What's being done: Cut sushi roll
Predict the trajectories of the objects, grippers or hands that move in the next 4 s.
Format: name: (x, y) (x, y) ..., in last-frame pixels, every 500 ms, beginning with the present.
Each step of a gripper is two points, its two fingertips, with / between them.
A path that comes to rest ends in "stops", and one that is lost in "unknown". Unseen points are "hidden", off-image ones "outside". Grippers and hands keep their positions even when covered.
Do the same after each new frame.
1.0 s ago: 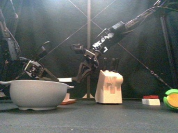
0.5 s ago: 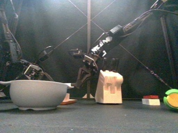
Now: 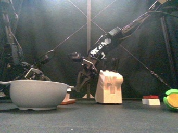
toy knife with white blade and black handle: (66, 89) (66, 90) (66, 92) (66, 94) (66, 95) (67, 97) (67, 98) stops
left gripper: (56, 91)/(55, 89) (56, 91)/(55, 90) (56, 93)/(55, 92) (54, 95)/(54, 93) (54, 97)/(53, 95) (54, 98)/(54, 97) (55, 100)/(55, 98) (57, 100)/(56, 98) (58, 100)/(57, 98)
right gripper: (77, 92)/(76, 90) (78, 93)/(76, 91) (77, 94)/(76, 92) (77, 96)/(76, 95) (77, 98)/(76, 97) (77, 101)/(76, 99) (78, 102)/(77, 100) stops

